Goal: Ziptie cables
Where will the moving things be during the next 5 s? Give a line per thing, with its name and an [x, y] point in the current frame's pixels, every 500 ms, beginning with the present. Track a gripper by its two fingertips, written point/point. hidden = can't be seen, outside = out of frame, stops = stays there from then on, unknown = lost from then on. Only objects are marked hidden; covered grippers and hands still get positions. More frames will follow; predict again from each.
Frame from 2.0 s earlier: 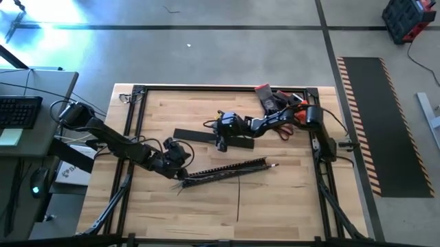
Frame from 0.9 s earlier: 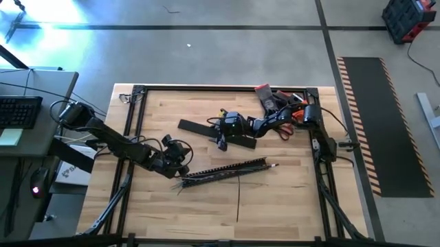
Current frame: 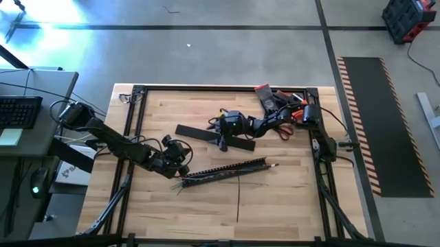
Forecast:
black flat duct cover: [215, 138] [215, 139] [214, 137] [220, 137] [218, 143] [220, 167] [222, 172] stops
robot's left gripper: [191, 150]/[191, 150] [191, 149]/[191, 149] [191, 149]/[191, 149] [190, 147]/[190, 147] [180, 143]/[180, 143] [185, 161]/[185, 161] [194, 170]/[194, 170] [198, 174]/[198, 174] [200, 175]/[200, 175] [203, 173]/[203, 173] [210, 175]/[210, 175]
robot's right gripper: [207, 142]/[207, 130] [207, 143]/[208, 132] [210, 144]/[211, 136] [211, 140]/[212, 132] [212, 149]/[210, 140] [215, 173]/[212, 164] [216, 176]/[213, 166] stops

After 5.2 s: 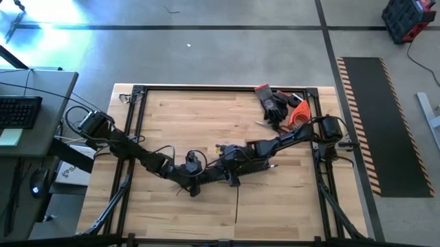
robot's left gripper: [210, 175]/[210, 175] [210, 175]/[210, 175] [211, 175]/[211, 175] [211, 177]/[211, 177] [202, 182]/[202, 182] [197, 187]/[197, 187] [197, 187]/[197, 187] [196, 178]/[196, 178] [194, 177]/[194, 177] [189, 174]/[189, 174] [177, 175]/[178, 178]

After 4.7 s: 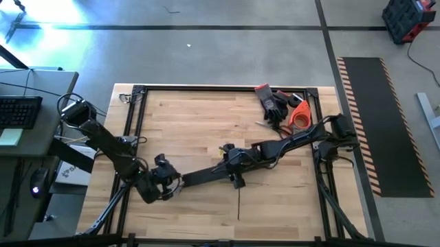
robot's left gripper: [181, 175]/[181, 176] [177, 174]/[178, 178] [178, 177]/[178, 177] [177, 172]/[177, 172] [187, 178]/[187, 178] [188, 176]/[188, 176] [190, 177]/[190, 177] [190, 177]/[190, 177] [195, 178]/[195, 178] [196, 176]/[196, 176] [197, 175]/[197, 175]

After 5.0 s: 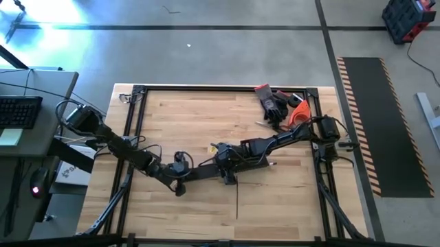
robot's left gripper: [197, 175]/[197, 175] [198, 175]/[198, 175] [207, 171]/[207, 171] [209, 173]/[209, 173] [207, 164]/[207, 164] [208, 168]/[208, 168] [210, 169]/[210, 169] [214, 171]/[214, 171] [213, 170]/[213, 170] [211, 164]/[211, 164] [211, 164]/[211, 164]
robot's right gripper: [215, 174]/[213, 165] [215, 174]/[213, 166] [214, 174]/[213, 165] [215, 175]/[213, 166] [214, 169]/[214, 169] [217, 165]/[217, 165] [223, 166]/[223, 166] [223, 164]/[223, 164] [233, 157]/[233, 157] [237, 171]/[234, 160] [240, 173]/[237, 162]

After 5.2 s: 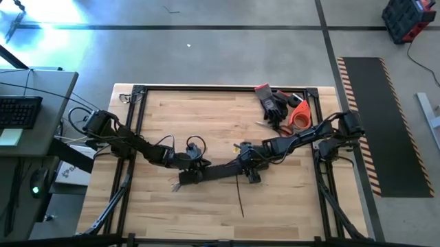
black zip tie: [239, 192] [236, 189] [234, 192] [232, 192] [232, 192] [231, 192] [231, 192] [230, 191] [229, 191] [227, 189] [226, 189]
robot's left gripper: [210, 164]/[210, 164] [211, 165]/[211, 166] [211, 164]/[211, 172] [211, 166]/[210, 176] [199, 166]/[198, 179] [181, 168]/[182, 180] [185, 165]/[186, 177] stops
robot's right gripper: [239, 172]/[237, 163] [238, 171]/[236, 161] [235, 175]/[234, 164] [234, 173]/[233, 164] [233, 173]/[232, 164] [233, 173]/[232, 164] [233, 173]/[232, 164] [233, 173]/[232, 164] [234, 173]/[233, 164] [231, 172]/[229, 155] [259, 165]/[262, 152]

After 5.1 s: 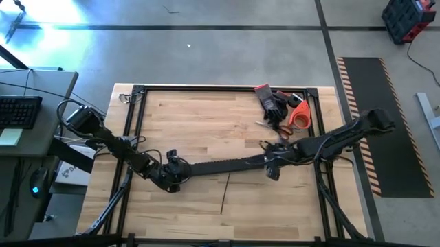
black flat duct cover: [221, 166] [221, 166] [221, 165] [220, 164] [220, 163] [220, 162] [220, 158] [221, 153] [221, 152] [220, 155] [218, 157]
robot's left gripper: [186, 166]/[187, 175] [186, 166]/[187, 175] [187, 165]/[188, 175] [188, 165]/[189, 174] [188, 166]/[188, 174] [186, 163]/[186, 177] [186, 159]/[188, 171] [182, 147]/[185, 156] [184, 145]/[186, 153] [189, 153]/[189, 153] [190, 150]/[190, 150]
robot's right gripper: [264, 166]/[268, 154] [258, 167]/[261, 159] [258, 165]/[258, 158] [257, 159]/[258, 156] [257, 154]/[257, 154] [258, 155]/[258, 155] [257, 155]/[257, 155] [257, 149]/[257, 149] [258, 153]/[258, 153] [258, 152]/[258, 152] [251, 158]/[251, 158]

